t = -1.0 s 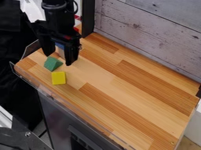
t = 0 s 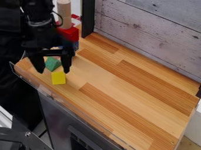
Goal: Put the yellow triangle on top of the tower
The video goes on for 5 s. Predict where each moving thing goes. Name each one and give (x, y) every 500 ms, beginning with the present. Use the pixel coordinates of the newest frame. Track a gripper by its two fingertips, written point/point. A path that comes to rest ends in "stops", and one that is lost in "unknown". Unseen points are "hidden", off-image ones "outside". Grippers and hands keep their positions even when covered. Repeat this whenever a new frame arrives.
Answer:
yellow triangular block: (59, 78) (59, 78) (59, 78) (59, 78) (56, 73) (48, 62) (50, 26) (54, 0) hidden hidden hidden
black robot gripper: (41, 73)/(66, 73) (45, 72)/(70, 74) (48, 75)/(73, 75) (48, 81)/(70, 80) (45, 79)/(65, 78) (38, 66)/(57, 67) (40, 31)/(59, 31) (43, 1)/(62, 2) outside outside outside

